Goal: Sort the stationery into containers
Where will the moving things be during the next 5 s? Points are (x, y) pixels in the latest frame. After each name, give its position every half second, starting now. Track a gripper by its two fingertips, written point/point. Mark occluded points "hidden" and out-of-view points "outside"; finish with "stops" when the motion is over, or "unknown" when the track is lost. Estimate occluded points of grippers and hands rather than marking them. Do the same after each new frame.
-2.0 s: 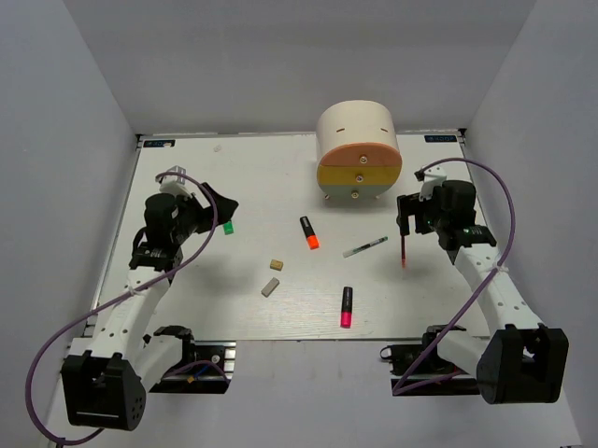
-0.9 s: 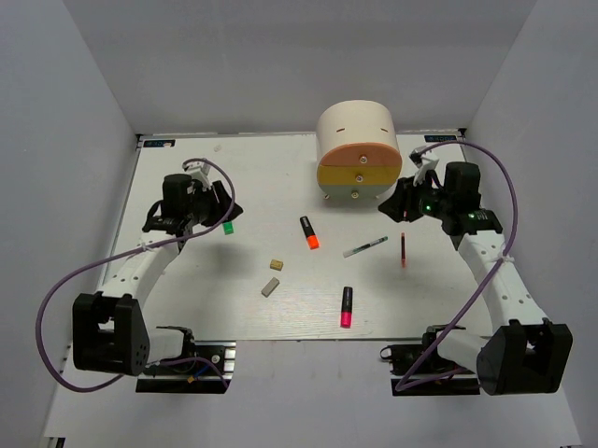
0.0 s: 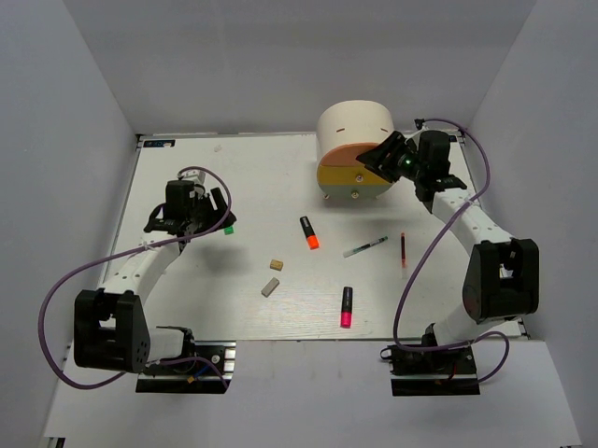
green-capped highlighter: (226, 218) (226, 218) (226, 218) (226, 218) (226, 218) (226, 218) (268, 171) (317, 132) hidden hidden hidden
robot's left gripper: (214, 224)/(235, 218) (213, 223)/(234, 217) (215, 227)/(234, 220) (216, 222)/(232, 217) (217, 217)/(232, 214) (222, 217)/(230, 216) (259, 167)/(267, 167) (322, 124)/(326, 130) (357, 139)/(361, 147) (349, 121)/(364, 142) (287, 131)/(316, 142)
robot's right gripper: (358, 157)/(366, 164) (360, 158)/(363, 161) (360, 177)/(363, 179) (355, 180)/(365, 187) (357, 201)/(368, 205) (357, 207)/(370, 209) (365, 226)/(366, 226) (364, 239)/(369, 234) (363, 240)/(372, 233) (361, 253)/(372, 235) (367, 289)/(362, 276)

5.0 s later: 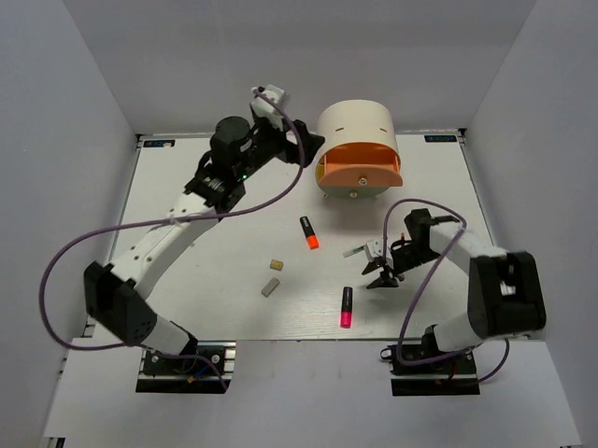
pink-capped highlighter: (347, 307) (347, 307) (347, 307) (347, 307) (343, 300) (337, 260) (346, 206) (357, 151) stops
robot's left gripper: (295, 123)/(323, 138) (265, 220)/(293, 219) (267, 224)/(294, 220) (265, 230)/(292, 225) (268, 235)/(294, 229) (285, 231)/(310, 224) (291, 233)/(316, 225) (294, 232)/(318, 224) stops
robot's right gripper: (366, 287)/(362, 274) (367, 300)/(353, 278) (360, 302)/(345, 288) (358, 309)/(342, 297) (345, 302)/(338, 297) (336, 263)/(334, 253) (345, 191)/(349, 181) (359, 147)/(365, 138) (361, 157)/(366, 148) (363, 159)/(373, 143) (369, 156)/(381, 140)

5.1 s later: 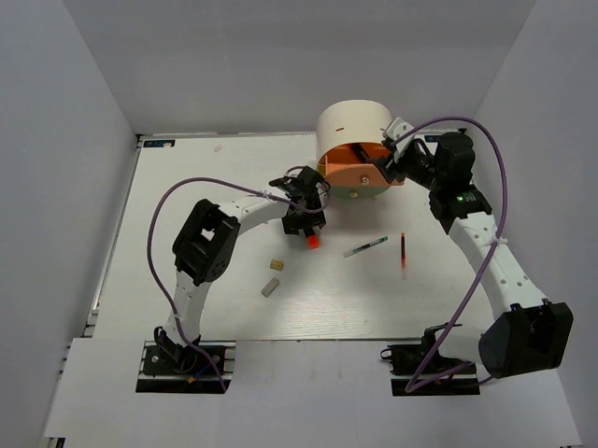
orange-capped highlighter: (309, 232) (301, 236) (297, 232) (315, 174) (345, 150) (354, 150) (351, 152) (348, 153) (347, 150) hidden hidden
robot's left gripper: (298, 233)/(319, 227) (296, 236)/(309, 234) (288, 244)/(297, 243) (308, 168)/(317, 170) (347, 137)/(355, 143) (348, 140)/(365, 151) (333, 115)/(362, 130) (271, 193)/(301, 195) (261, 240)/(289, 235) (261, 249)/(289, 243) (260, 253)/(288, 248)
robot's right gripper: (370, 157)/(382, 142) (371, 164)/(385, 147) (388, 159)/(395, 154) (391, 170)/(391, 170) (389, 181)/(391, 180) (385, 188)/(388, 186) (376, 187)/(377, 186) (375, 175)/(375, 174) (375, 162)/(375, 162) (374, 158)/(376, 156) (371, 166)/(375, 163)

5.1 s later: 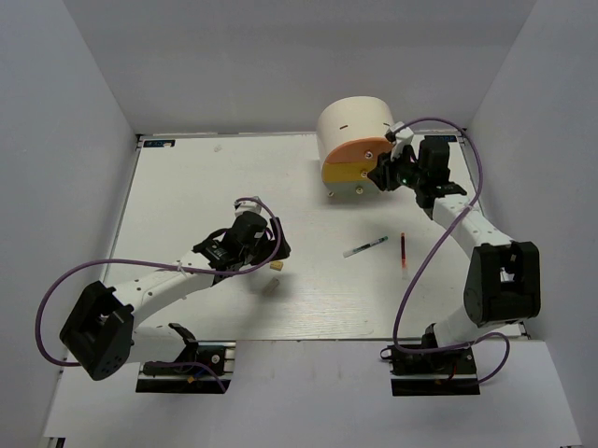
robot's left gripper: (260, 254)/(288, 248) (260, 256)/(288, 251) (259, 259)/(287, 253) (258, 261)/(286, 256) (258, 265)/(286, 260) (263, 262)/(290, 259) (266, 261)/(287, 261) (273, 259)/(282, 260) (282, 244)/(292, 244) (318, 176)/(327, 176) (341, 167)/(350, 167)
robot's right gripper: (368, 174)/(376, 169) (363, 188)/(373, 189) (362, 178)/(371, 183) (362, 171)/(370, 176) (363, 172)/(367, 174) (366, 188)/(370, 190) (368, 193)/(371, 195) (363, 197)/(374, 205) (365, 203)/(380, 213) (374, 217)/(378, 218) (372, 221)/(380, 222)

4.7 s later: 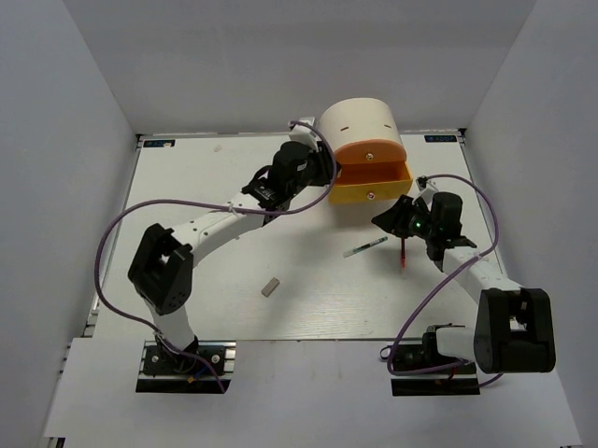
robot's left gripper: (330, 165)/(339, 165) (343, 165)/(361, 166) (337, 153)/(362, 154) (238, 235)/(265, 223) (209, 268)/(233, 250) (203, 274)/(227, 254) (201, 275)/(225, 255) (225, 252)/(252, 243) (258, 247)/(285, 248) (274, 244)/(300, 247) (282, 242)/(308, 246)
robot's right gripper: (373, 219)/(379, 220) (366, 225)/(380, 224) (358, 242)/(362, 230) (323, 278)/(316, 259) (290, 297)/(278, 280) (274, 291)/(264, 275) (269, 287)/(267, 285) (288, 230)/(288, 225) (335, 185)/(337, 180) (358, 171)/(360, 167) (355, 178)/(363, 165)

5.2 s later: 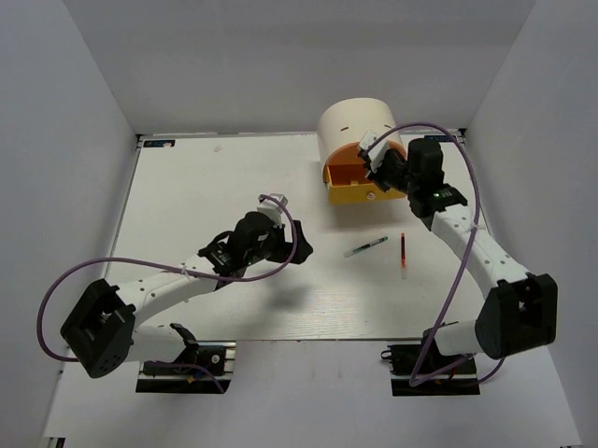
robot's right gripper: (363, 166)/(363, 166) (376, 184)/(376, 184) (378, 194)/(378, 194) (376, 188)/(376, 188) (374, 173)/(374, 173) (371, 174)/(371, 174) (362, 212)/(373, 207) (360, 203)/(371, 209) (361, 194)/(367, 200) (360, 185)/(365, 192) (359, 187)/(362, 191)

